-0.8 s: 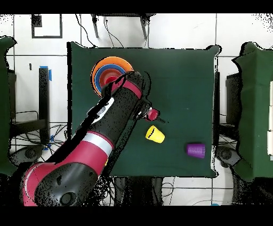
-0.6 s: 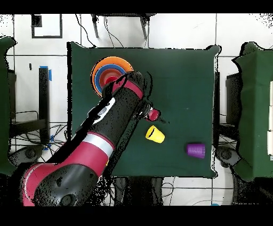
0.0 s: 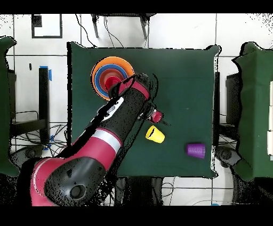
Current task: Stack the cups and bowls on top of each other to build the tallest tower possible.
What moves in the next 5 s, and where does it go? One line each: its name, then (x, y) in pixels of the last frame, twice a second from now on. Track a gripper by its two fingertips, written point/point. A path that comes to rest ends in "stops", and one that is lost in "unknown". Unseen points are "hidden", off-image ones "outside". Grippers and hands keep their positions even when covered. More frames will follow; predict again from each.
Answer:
gripper: (164, 120)/(168, 123) (158, 126)/(163, 128) (153, 126)/(157, 129) (150, 123)/(154, 126) (149, 119)/(154, 123) (150, 123)/(155, 127) (150, 129)/(154, 133) (147, 133)/(152, 137) (145, 135)/(150, 138) (145, 135)/(149, 138) (147, 137)/(152, 140)

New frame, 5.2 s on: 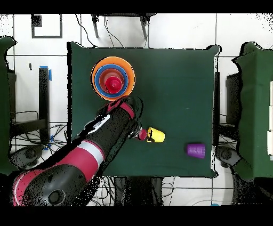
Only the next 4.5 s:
yellow cup: (156, 135) (156, 135) (160, 136) (164, 134) (169, 132) (177, 128) (175, 124) (167, 114) (171, 104) (177, 100)
gripper: (149, 138)/(153, 140) (154, 137)/(158, 139) (162, 135)/(167, 137) (168, 136)/(168, 136) (172, 131)/(172, 131) (184, 126)/(184, 126) (180, 124)/(180, 124) (171, 111)/(171, 111) (177, 101)/(177, 101) (185, 97)/(185, 97)

